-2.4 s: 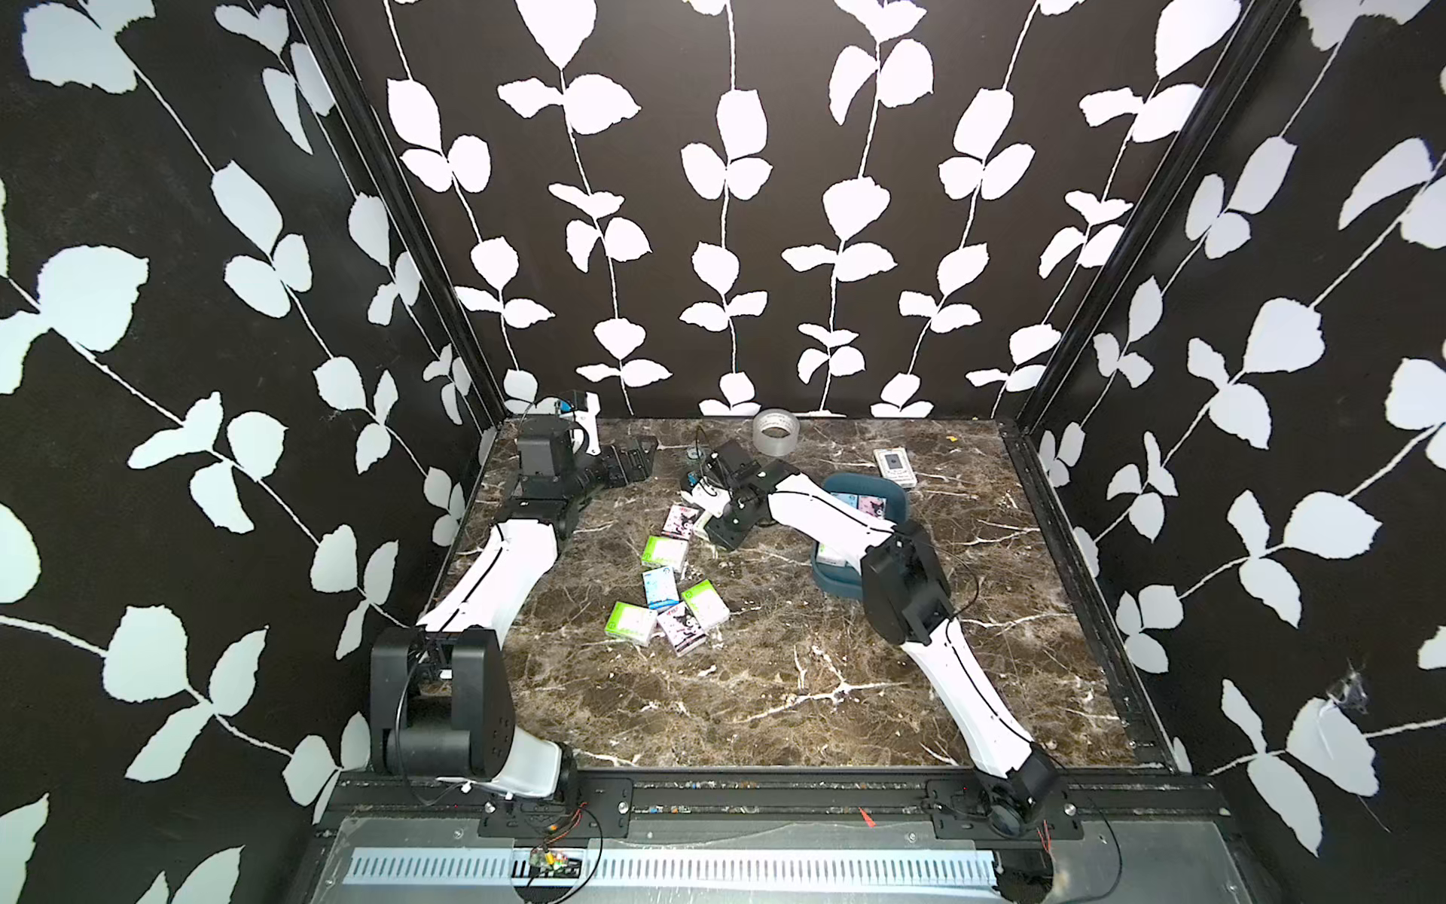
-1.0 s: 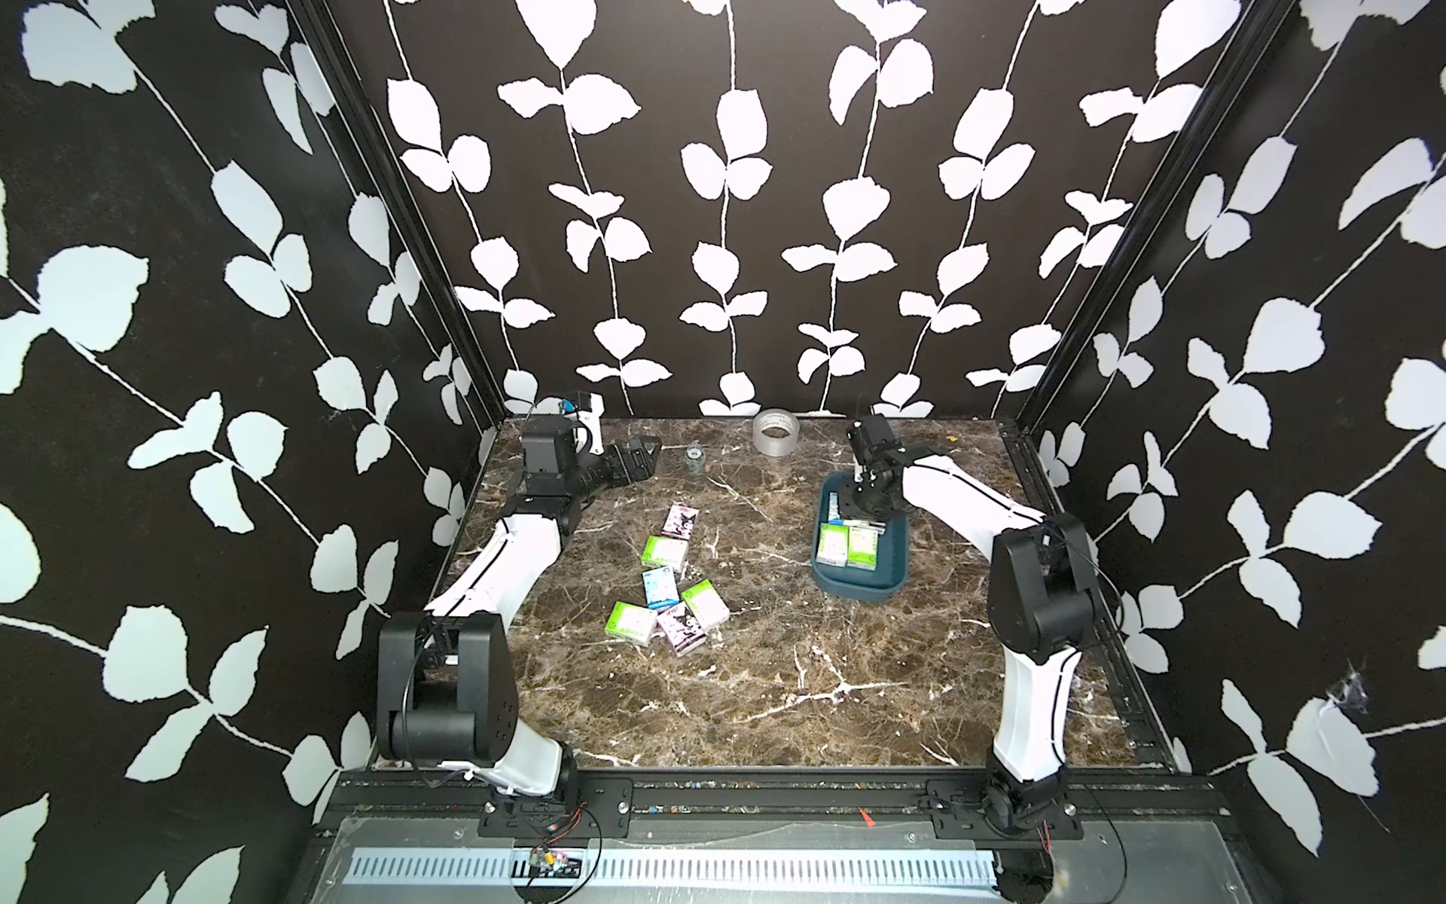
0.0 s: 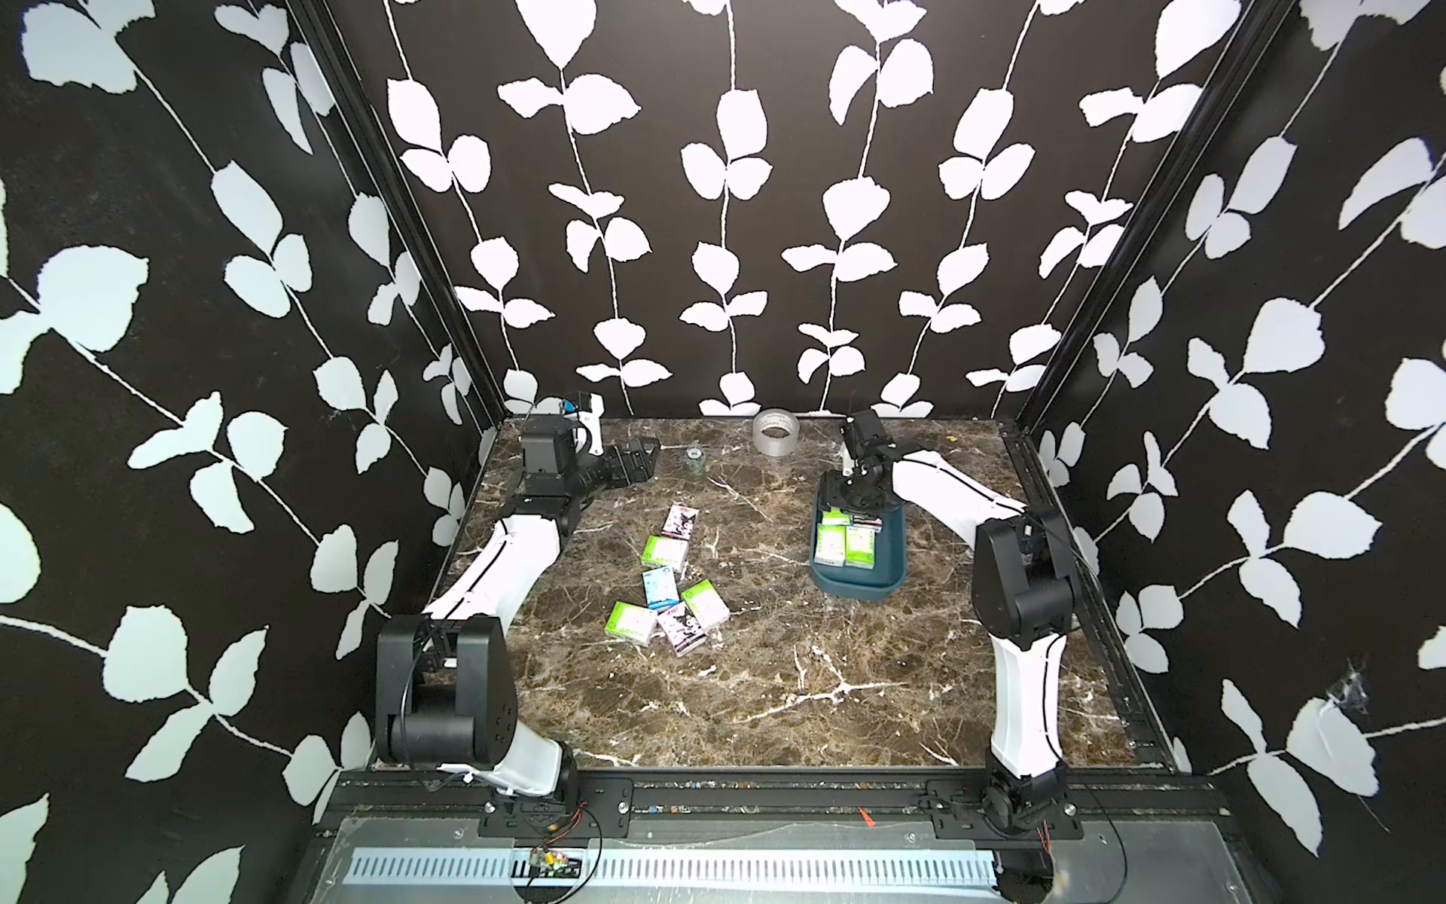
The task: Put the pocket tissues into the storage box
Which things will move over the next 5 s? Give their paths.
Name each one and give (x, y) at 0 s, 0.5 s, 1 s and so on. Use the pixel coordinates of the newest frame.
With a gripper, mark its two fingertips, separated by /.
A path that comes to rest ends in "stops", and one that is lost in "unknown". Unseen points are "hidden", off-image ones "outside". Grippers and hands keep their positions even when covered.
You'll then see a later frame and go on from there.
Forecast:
green and white tissue pack: (705, 603) (705, 603) (705, 603) (705, 603) (703, 609) (698, 610) (693, 609) (723, 551) (845, 493) (861, 513) (855, 509)
robot's right gripper: (818, 503)/(847, 509) (812, 498)/(839, 509) (808, 476)/(839, 477) (723, 569)/(750, 556) (704, 612)/(727, 598) (696, 610)/(715, 600) (699, 606)/(699, 606) (731, 545)/(731, 545) (850, 490)/(850, 490) (876, 507)/(876, 507) (864, 502)/(864, 502)

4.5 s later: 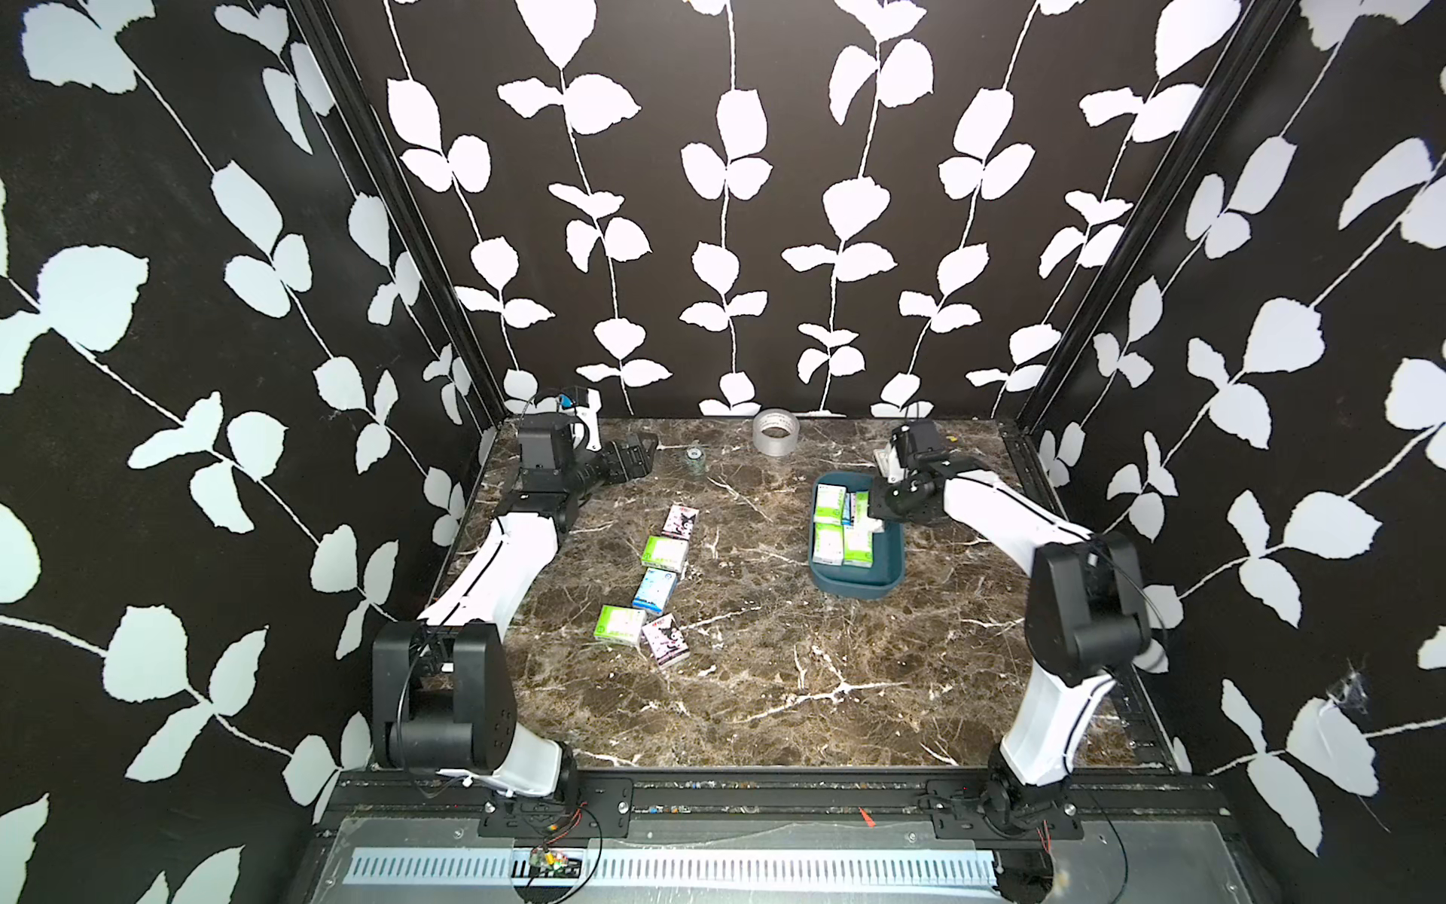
pink patterned tissue pack: (664, 640) (664, 640) (664, 640) (664, 640) (664, 640) (664, 640) (664, 640) (664, 639) (669, 630) (732, 560) (804, 513)
robot's left gripper: (612, 446)/(655, 438) (611, 446)/(655, 438) (610, 446)/(654, 439) (609, 446)/(654, 439) (609, 445)/(653, 436) (609, 444)/(652, 434) (608, 464)/(652, 455) (583, 463)/(624, 449) (581, 465)/(622, 451) (606, 457)/(645, 445) (684, 478)/(722, 473)
robot's right gripper: (876, 507)/(876, 507) (864, 502)/(864, 502) (858, 493)/(860, 493) (851, 490)/(869, 493) (796, 472)/(819, 470) (698, 591)/(721, 580) (676, 631)/(701, 615) (655, 645)/(680, 625) (665, 633)/(666, 632) (734, 546)/(737, 545) (850, 493)/(852, 494)

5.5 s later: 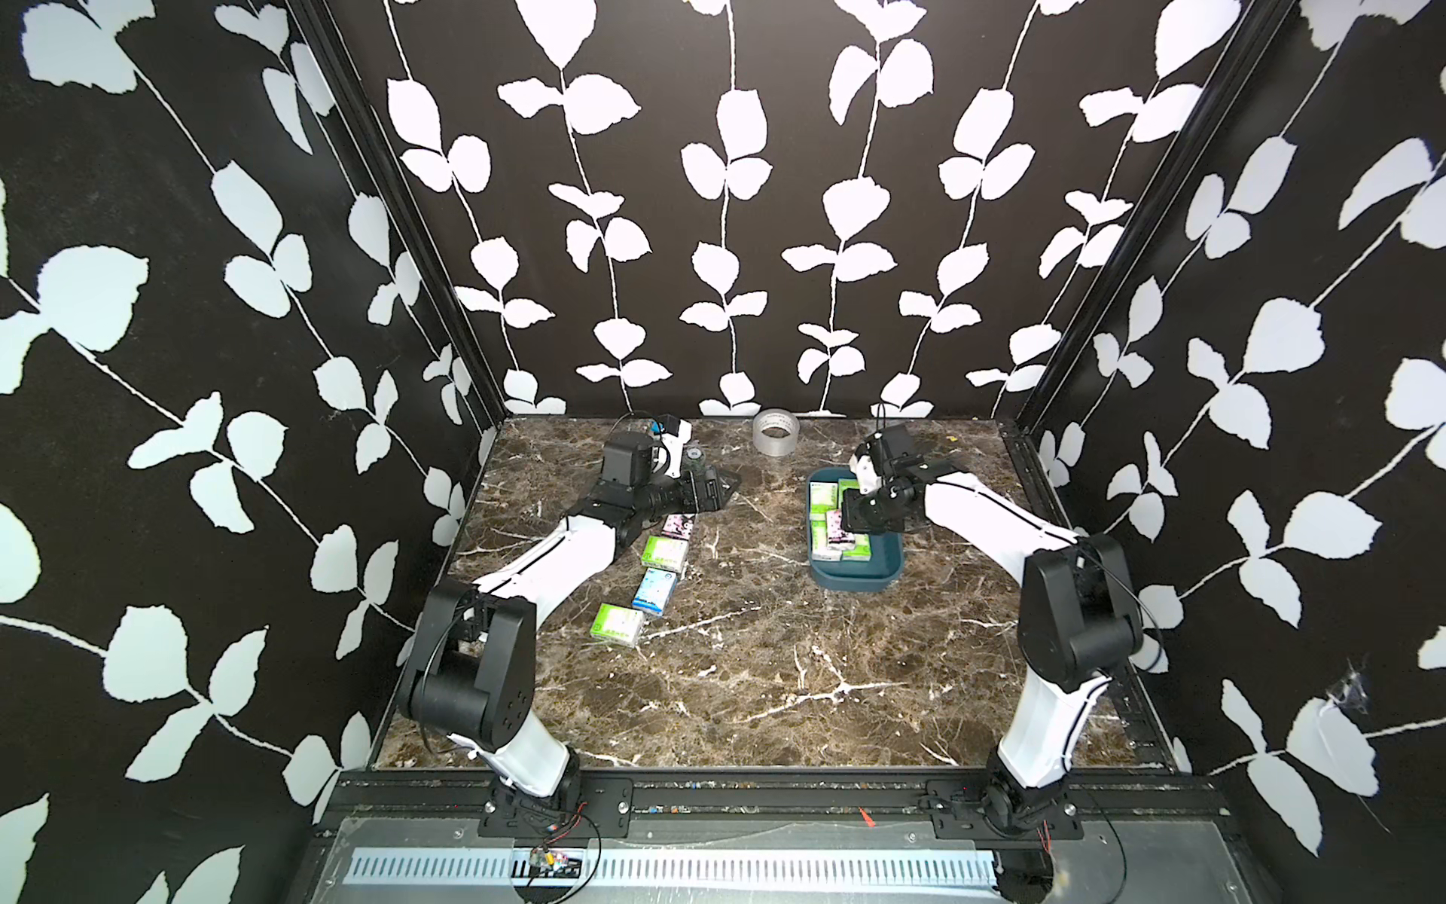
robot's left gripper: (702, 482)/(739, 479) (699, 478)/(737, 475) (697, 480)/(736, 476) (696, 479)/(735, 475) (683, 455)/(723, 450) (616, 458)/(659, 447) (613, 469)/(653, 456) (616, 473)/(655, 461) (615, 474)/(655, 463) (609, 478)/(652, 470) (604, 480)/(648, 471)
robot's right gripper: (843, 522)/(846, 523) (831, 528)/(833, 528) (822, 523)/(829, 524) (813, 516)/(834, 519) (804, 495)/(831, 494) (719, 515)/(745, 509) (675, 520)/(699, 517) (678, 510)/(704, 509) (670, 518)/(696, 516) (672, 525)/(691, 523) (681, 519)/(681, 519)

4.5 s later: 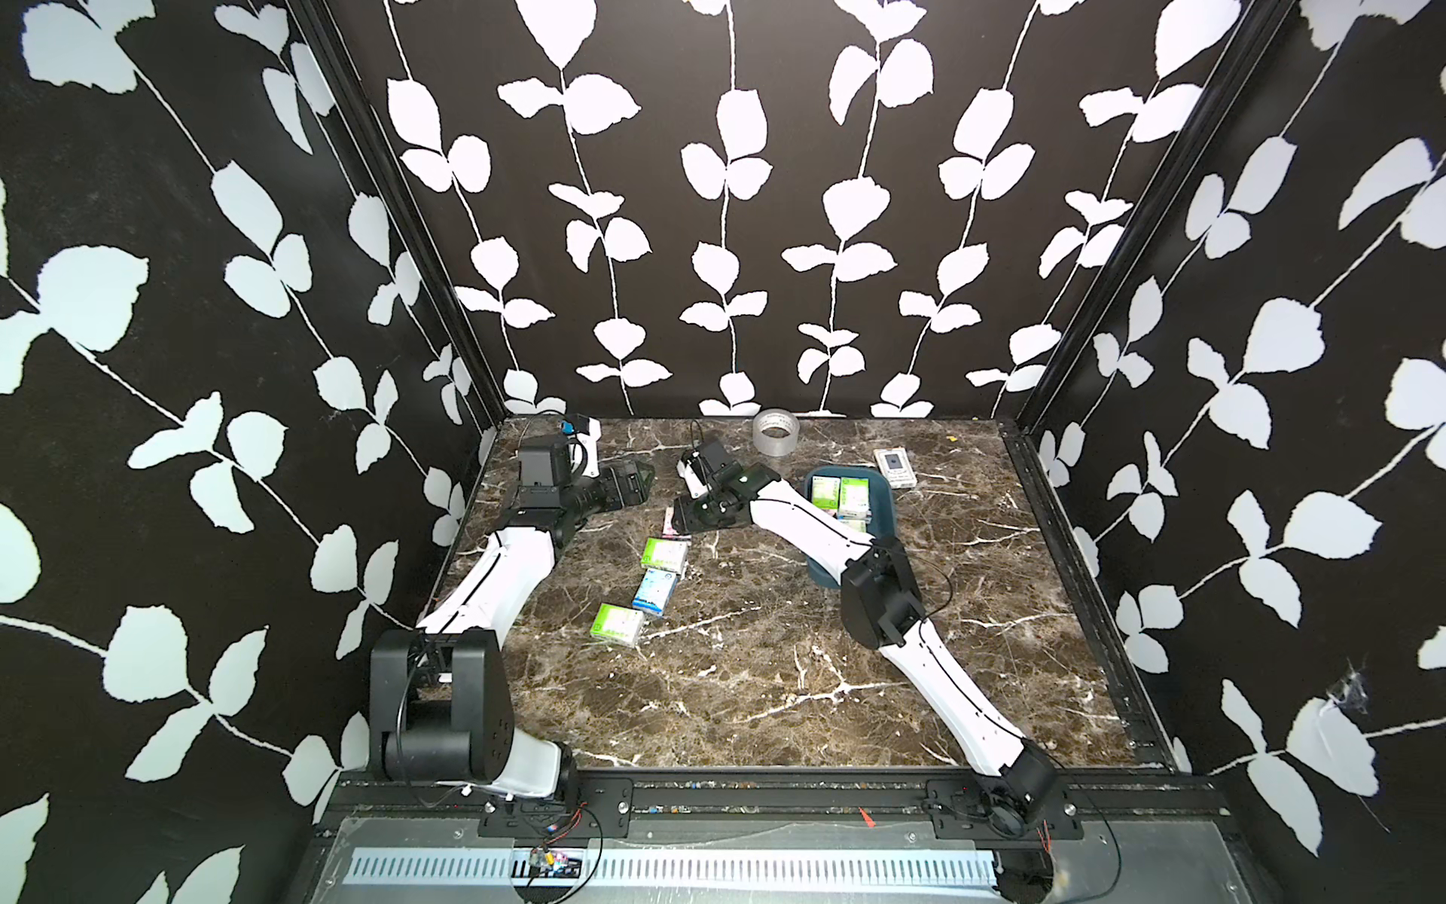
pink patterned tissue pack: (676, 520) (682, 516) (763, 469) (847, 495) (860, 528) (852, 530) stops
robot's left gripper: (609, 478)/(652, 470) (604, 480)/(648, 471) (624, 460)/(665, 450) (701, 470)/(738, 463) (721, 467)/(758, 463) (719, 467)/(757, 464) (718, 468)/(756, 465) (718, 467)/(756, 465) (678, 464)/(717, 457) (617, 465)/(658, 452) (595, 476)/(633, 458)
robot's right gripper: (672, 525)/(691, 523) (681, 519)/(681, 519) (757, 454)/(758, 454) (866, 492)/(867, 492) (871, 529)/(871, 529) (861, 527)/(861, 527) (850, 520)/(853, 521) (841, 508)/(858, 512) (810, 507)/(834, 506) (719, 528)/(742, 521) (670, 516)/(693, 509)

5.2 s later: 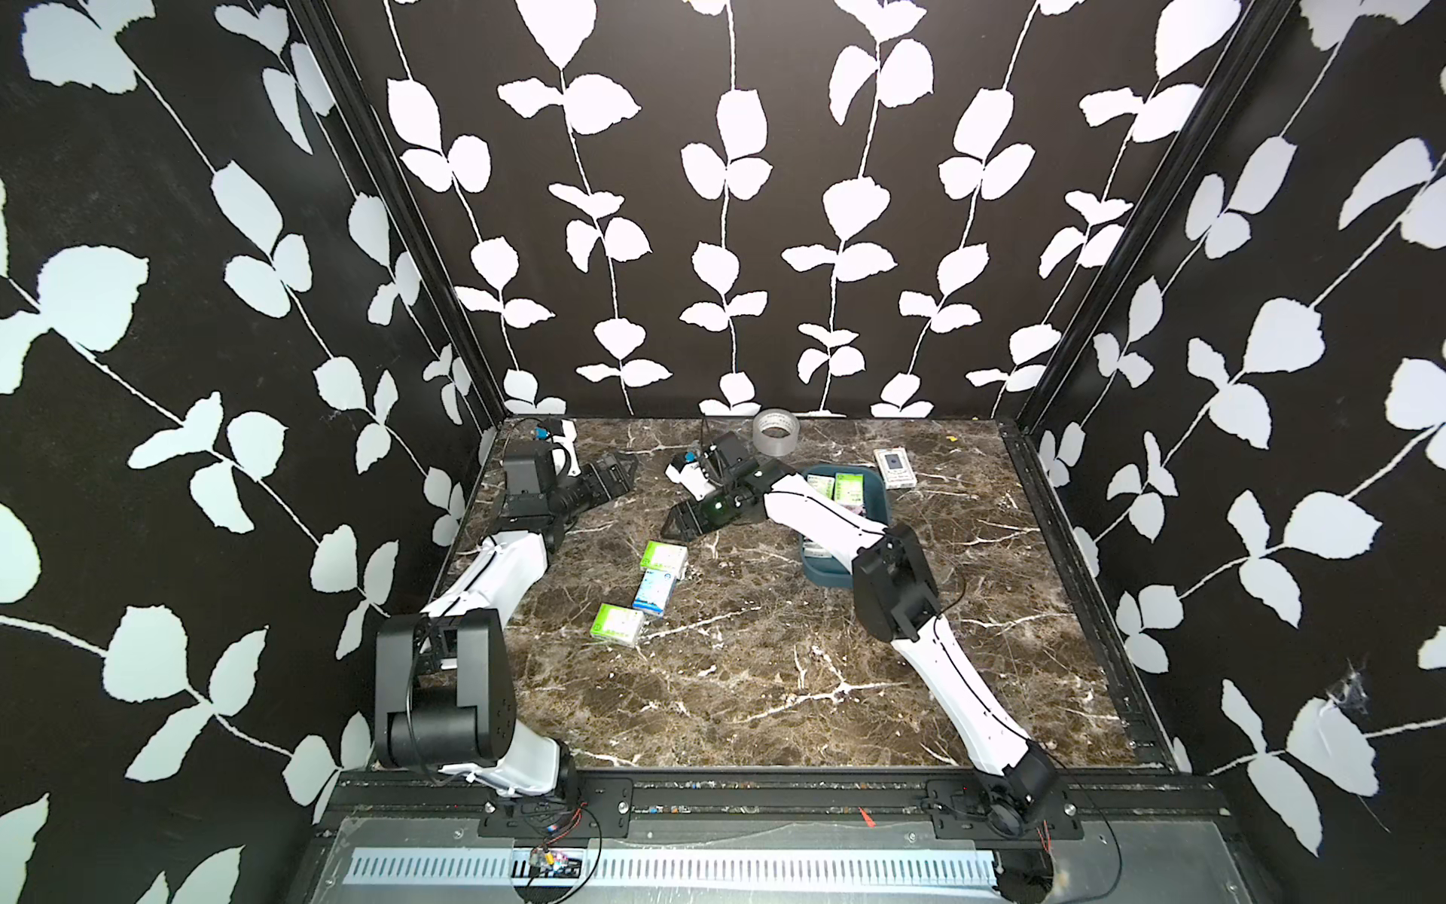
green and white tissue pack: (664, 558) (664, 559) (660, 560) (663, 557) (738, 534) (824, 520) (835, 554) (832, 568) stops
robot's left gripper: (598, 477)/(636, 460) (599, 478)/(637, 461) (598, 475)/(636, 459) (597, 476)/(636, 460) (598, 476)/(636, 460) (609, 473)/(646, 458) (609, 472)/(646, 457) (608, 468)/(646, 454) (609, 468)/(646, 453) (599, 475)/(638, 458) (568, 484)/(607, 461)
robot's right gripper: (662, 535)/(684, 527) (656, 549)/(677, 541) (666, 562)/(676, 556) (675, 551)/(676, 551) (727, 482)/(727, 482) (840, 519)/(840, 519) (846, 545)/(846, 545) (833, 567)/(839, 558) (824, 544)/(838, 531) (744, 539)/(764, 522) (673, 581)/(694, 567)

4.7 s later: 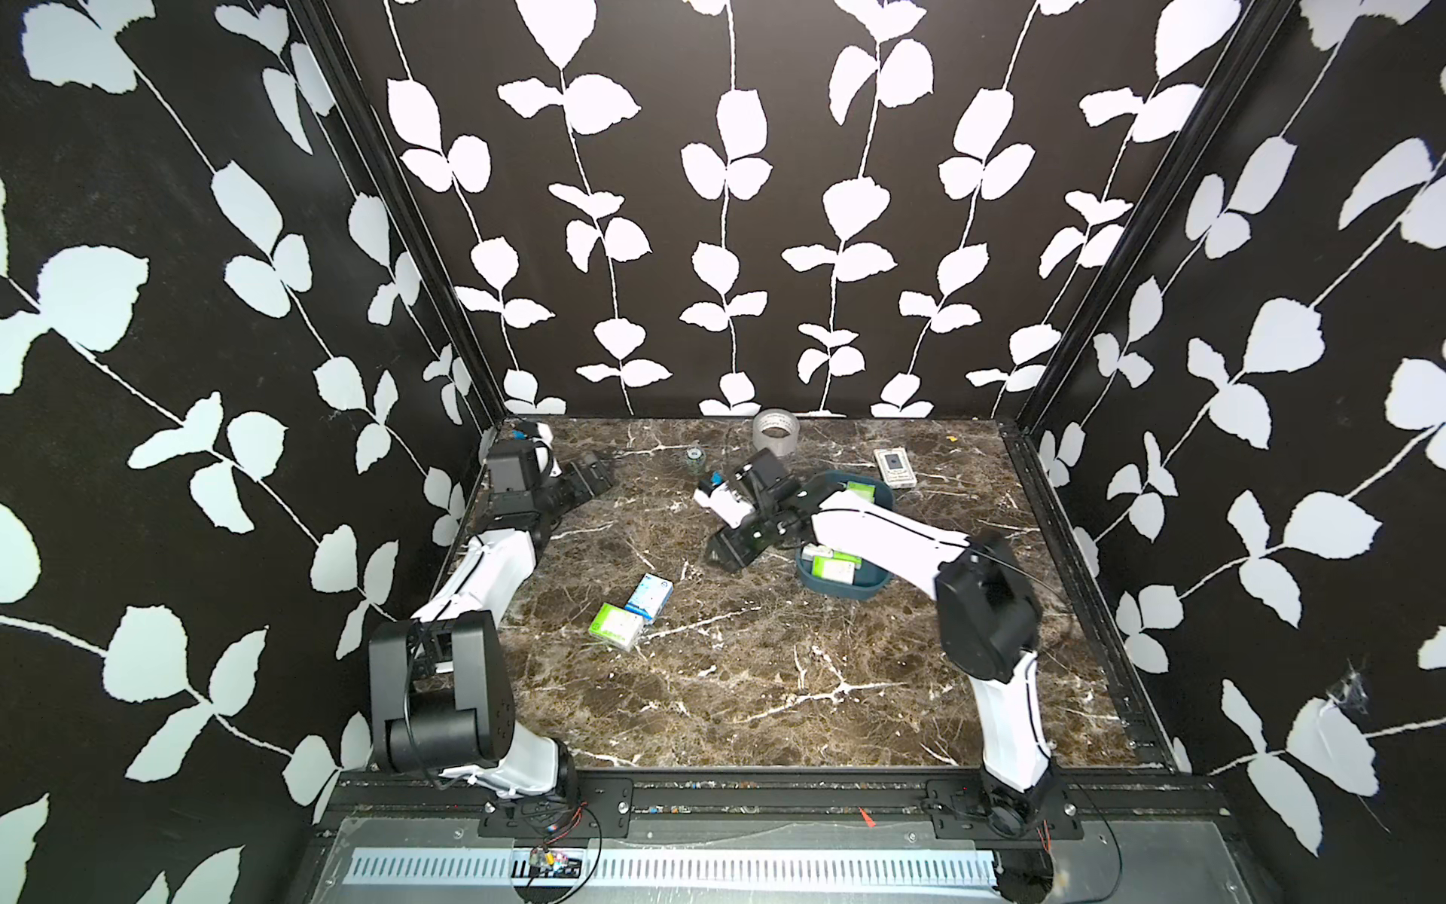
blue and white tissue pack: (648, 597) (648, 597) (647, 598) (648, 600) (690, 543) (773, 515) (825, 542) (825, 549) (824, 557) stops
robot's left gripper: (575, 481)/(613, 459) (570, 485)/(608, 463) (570, 485)/(609, 462) (569, 484)/(608, 462) (576, 480)/(615, 460) (660, 468)/(700, 462) (692, 472)/(731, 472) stops
robot's right gripper: (704, 561)/(724, 545) (659, 583)/(681, 570) (645, 591)/(665, 577) (651, 593)/(654, 591) (687, 534)/(690, 533) (787, 509)/(791, 508) (848, 534)/(851, 535) (838, 546)/(840, 547) (835, 553)/(838, 553) (817, 565)/(840, 572) (833, 552)/(844, 556)

